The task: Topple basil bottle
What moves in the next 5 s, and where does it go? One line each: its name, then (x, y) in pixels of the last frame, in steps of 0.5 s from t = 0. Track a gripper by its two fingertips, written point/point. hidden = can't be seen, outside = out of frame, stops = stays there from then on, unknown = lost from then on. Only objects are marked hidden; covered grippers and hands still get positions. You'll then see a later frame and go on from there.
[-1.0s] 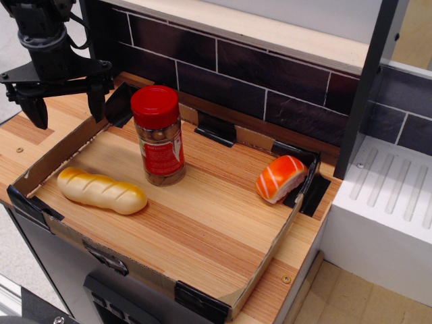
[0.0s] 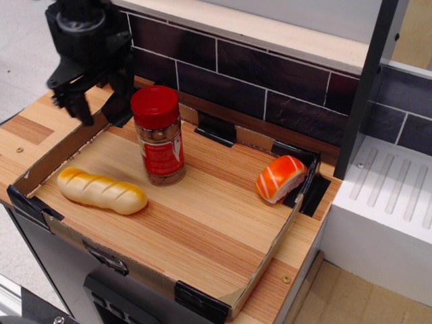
basil bottle with red cap: (160, 137) (160, 137) (161, 138) (161, 138) (163, 146) (162, 149) (177, 147) (170, 146) (158, 157) (161, 166) (159, 170)
black robot gripper: (89, 125)/(126, 100) (109, 123)/(143, 94) (128, 129)/(163, 98) (136, 137)/(175, 105) (140, 151)/(182, 120) (138, 156)/(182, 123) (153, 159)/(203, 131) (158, 174)/(206, 147) (164, 206)/(208, 180) (170, 222)/(220, 195) (168, 206)/(219, 178)

